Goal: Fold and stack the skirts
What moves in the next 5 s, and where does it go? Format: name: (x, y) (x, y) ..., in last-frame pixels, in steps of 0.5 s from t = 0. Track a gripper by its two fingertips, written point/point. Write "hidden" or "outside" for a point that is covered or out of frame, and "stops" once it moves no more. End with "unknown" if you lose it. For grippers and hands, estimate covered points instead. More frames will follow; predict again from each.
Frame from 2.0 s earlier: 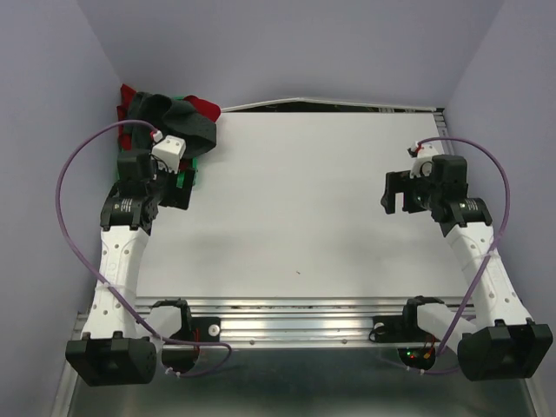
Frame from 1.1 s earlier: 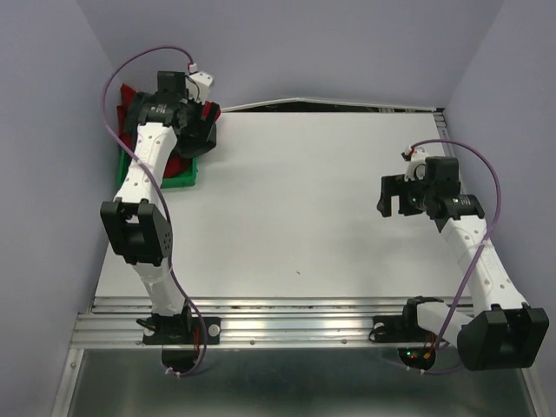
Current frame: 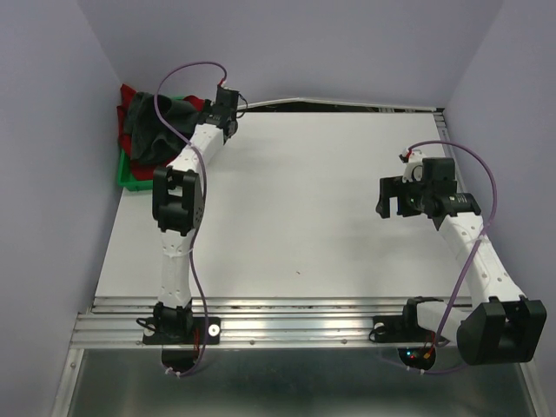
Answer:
dark grey dotted skirt: (169, 128) (196, 131) (245, 143) (285, 209) (301, 233) (300, 230) (300, 229) (300, 229) (300, 224) (296, 216) (293, 211)
robot's left gripper: (193, 129)/(199, 131) (166, 68)/(166, 68) (215, 39)/(215, 39) (266, 170)/(266, 170) (230, 150)/(248, 162) (293, 202)/(286, 227) (309, 245)/(298, 265) (310, 239)/(310, 239) (316, 159)/(316, 159) (309, 162)/(309, 162) (303, 148)/(303, 148)
robot's right gripper: (377, 208)/(405, 203) (377, 207)/(405, 203) (367, 205)/(392, 198) (366, 207)/(389, 196) (371, 229)/(390, 219) (383, 251)/(400, 241) (381, 257)/(396, 251) (379, 258)/(395, 252) (380, 239)/(398, 228) (368, 240)/(381, 225) (358, 225)/(368, 221)

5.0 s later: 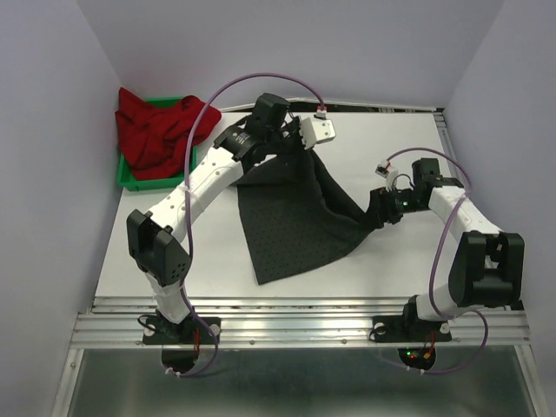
dark grey dotted skirt: (293, 211) (290, 207) (289, 207) (294, 199) (316, 174) (309, 197) (305, 217) (300, 207) (299, 204) (298, 213) (291, 208)
robot's left gripper: (304, 148)/(304, 148) (296, 146)/(296, 146) (296, 146)/(296, 146) (290, 137)/(290, 137) (255, 115)/(255, 115) (227, 145)/(227, 145) (242, 155)/(242, 155) (250, 109)/(269, 120) (237, 176)/(246, 181) (245, 205)/(247, 206) (264, 162)/(271, 166)
robot's right gripper: (358, 226)/(369, 221) (358, 224)/(369, 223) (352, 222)/(359, 224) (360, 212)/(360, 212) (386, 146)/(387, 145) (395, 154)/(395, 153) (383, 176)/(383, 176) (370, 165)/(390, 154) (353, 179)/(360, 175) (354, 216)/(356, 214) (317, 256)/(318, 251)

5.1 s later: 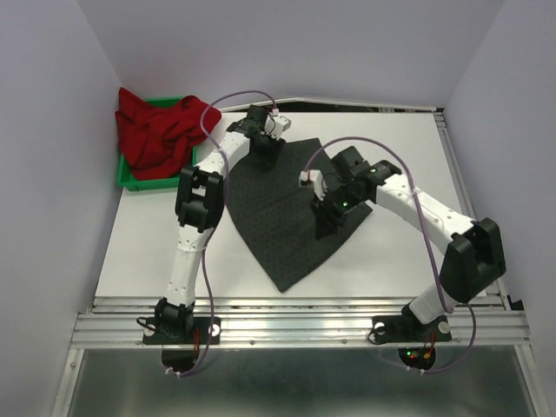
dark grey dotted skirt: (289, 207) (289, 207) (293, 215) (297, 226) (306, 238) (312, 249) stops
robot's left gripper: (265, 160)/(276, 167) (239, 145)/(262, 160) (235, 160)/(254, 173) (260, 197)/(271, 209) (293, 229)/(298, 244) (300, 198)/(308, 221) (268, 151)/(279, 165) (261, 156)/(268, 169) (266, 165)/(270, 176) (268, 174)/(268, 174) (267, 173)/(267, 173)
robot's right gripper: (316, 240)/(318, 235) (337, 222)/(339, 220) (332, 262)/(332, 262) (326, 228)/(326, 228) (344, 196)/(344, 196) (364, 192)/(370, 188) (366, 198)/(372, 194) (367, 195)/(373, 189) (366, 194)/(372, 188) (365, 194)/(370, 187) (369, 194)/(369, 194)

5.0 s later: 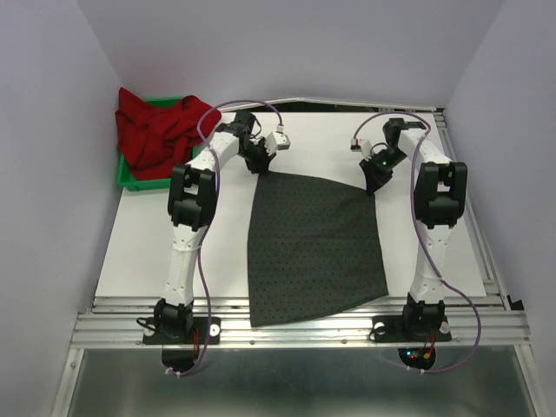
dark grey dotted skirt: (313, 248) (308, 216) (306, 198) (310, 215) (310, 215) (309, 222) (305, 228) (305, 228) (297, 207) stops
robot's left gripper: (267, 173)/(267, 173) (259, 140)/(259, 140) (246, 141)/(246, 141) (255, 218)/(255, 218) (255, 210)/(255, 210) (253, 238)/(254, 239) (250, 238)/(252, 248) (261, 246)/(263, 253) (266, 245)/(267, 248) (284, 228)/(288, 234) (286, 232)/(289, 237)
robot's right gripper: (369, 194)/(369, 194) (367, 166)/(367, 166) (373, 157)/(373, 157) (370, 203)/(370, 203) (372, 190)/(372, 190) (371, 231)/(376, 220) (367, 213)/(376, 198) (357, 233)/(364, 229) (341, 189)/(352, 186) (342, 187)/(354, 191) (327, 225)/(331, 230)

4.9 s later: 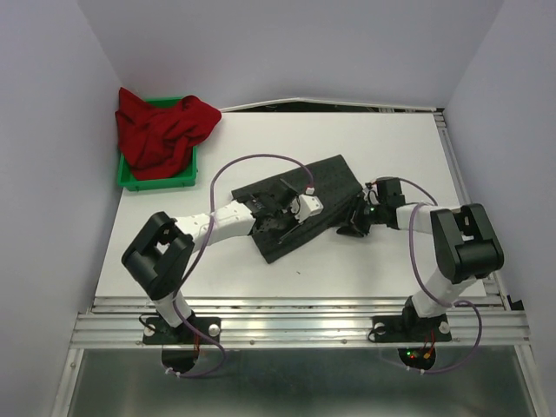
dark grey dotted skirt: (297, 204) (293, 195) stops
robot's left gripper: (285, 231)/(288, 237) (290, 233)/(292, 236) (291, 233)/(293, 236) (290, 235)/(290, 235) (294, 230)/(294, 230) (284, 231)/(288, 237) (281, 229)/(289, 240) (280, 219)/(288, 231) (281, 213)/(289, 226) (283, 218)/(290, 231) (288, 229)/(290, 231)
robot's right gripper: (330, 224)/(336, 230) (325, 212)/(325, 212) (321, 208)/(329, 215) (318, 219)/(318, 219) stops

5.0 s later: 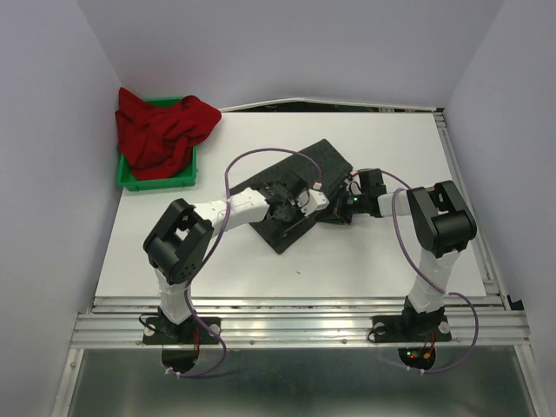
dark grey dotted skirt: (292, 192) (292, 192) (292, 192) (292, 193) (292, 194) (291, 198) (291, 200) (290, 201) (294, 205) (302, 217) (304, 220)
robot's left gripper: (288, 229)/(290, 231) (284, 227)/(291, 237) (282, 220)/(288, 231) (283, 228)/(285, 232) (285, 228)/(285, 228) (292, 241)/(292, 242) (293, 242)/(298, 250) (285, 242)/(287, 253) (271, 236)/(275, 246) (252, 201)/(259, 208) (245, 204)/(252, 211)
robot's right gripper: (317, 219)/(317, 219) (317, 219)/(317, 219) (317, 219)/(317, 219) (317, 220)/(317, 220) (317, 220)/(317, 220) (316, 221)/(316, 221) (349, 206)/(351, 207) (335, 157)/(337, 158) (327, 195)/(327, 195) (314, 246)/(317, 247) (315, 190)/(319, 189)

